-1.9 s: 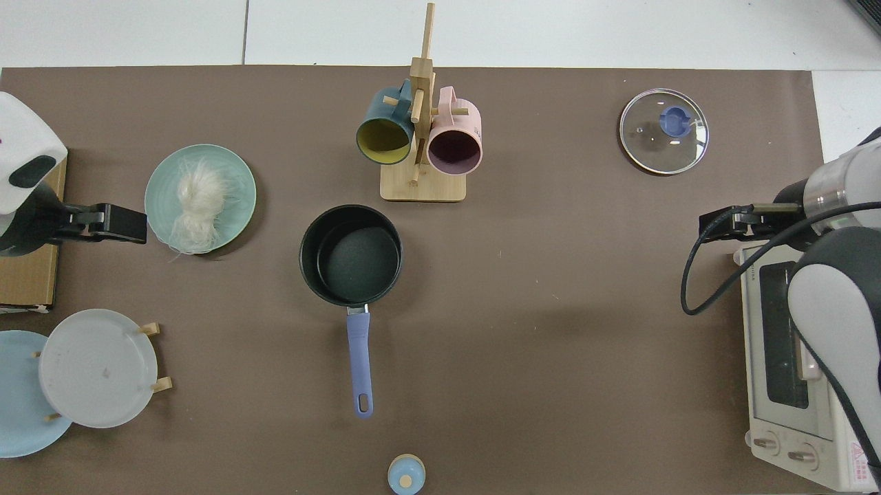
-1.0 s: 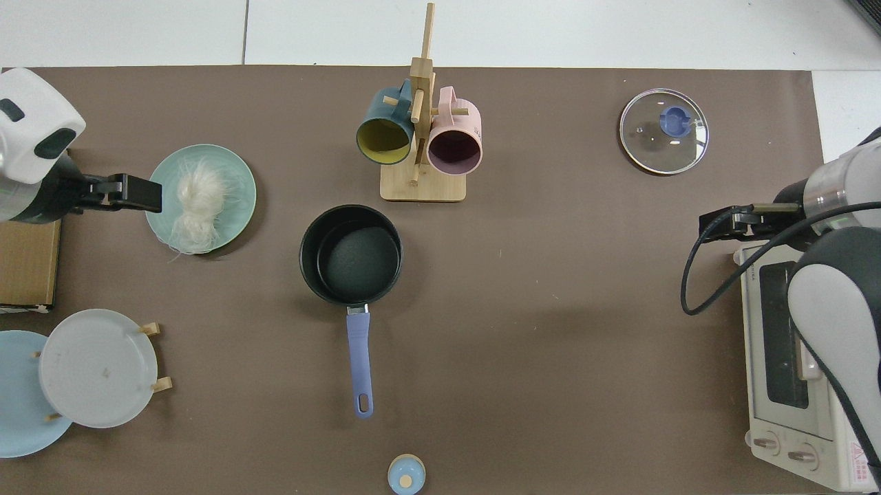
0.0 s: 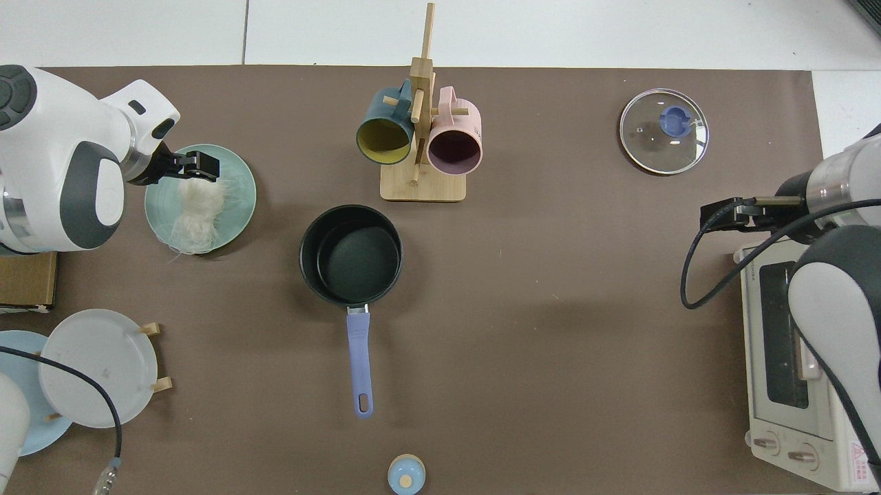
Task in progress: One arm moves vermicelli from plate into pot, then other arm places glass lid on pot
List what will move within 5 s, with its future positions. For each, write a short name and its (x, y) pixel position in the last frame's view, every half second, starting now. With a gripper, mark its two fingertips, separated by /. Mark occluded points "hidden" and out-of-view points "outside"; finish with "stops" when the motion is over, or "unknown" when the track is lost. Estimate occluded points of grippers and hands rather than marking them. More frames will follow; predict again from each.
white vermicelli bundle: (200, 206) (200, 206) (200, 206) (187, 203) (188, 199) (281, 233) (344, 256) (351, 260) stops
glass lid with blue knob: (663, 132) (663, 132) (663, 132) (663, 132) (663, 132) (663, 132) (663, 132) (663, 132) (663, 145) (660, 187) (601, 227)
robot's left gripper: (215, 181)/(163, 183) (232, 207)/(182, 209) (220, 207)/(195, 208) (201, 198)/(177, 198) (216, 210)/(191, 208) (322, 236)/(297, 238) (364, 253)/(341, 256) (369, 264)/(348, 267) (375, 249)/(327, 257) (322, 215)/(265, 221) (182, 205)/(122, 201)
robot's right gripper: (776, 220)/(709, 217) (744, 130)/(681, 128) (701, 107)/(648, 104) (722, 108)/(672, 104) (706, 116)/(658, 116) (704, 116)/(656, 122) (701, 117)/(654, 122) (690, 118)/(660, 121) (706, 104)/(671, 108) (717, 162)/(675, 161) (577, 235)/(535, 232)

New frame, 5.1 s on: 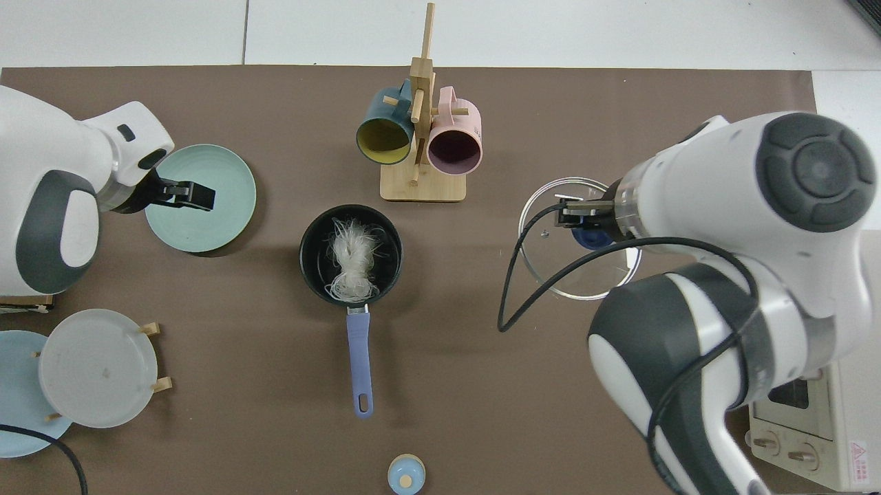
glass lid with blue knob: (580, 238) (377, 258) (362, 258) (352, 256) stops
robot's left gripper: (168, 207)/(108, 204) (131, 221)/(59, 218) (149, 228)/(77, 225) stops
robot's right gripper: (535, 244)/(492, 240) (402, 254)/(364, 249) (372, 247)/(337, 245) (366, 245)/(331, 245) (367, 244)/(332, 245) (383, 231)/(325, 230) (554, 174)/(486, 170) (773, 179)/(703, 178) (809, 216)/(739, 215) (792, 247)/(721, 250) (795, 228)/(723, 231)

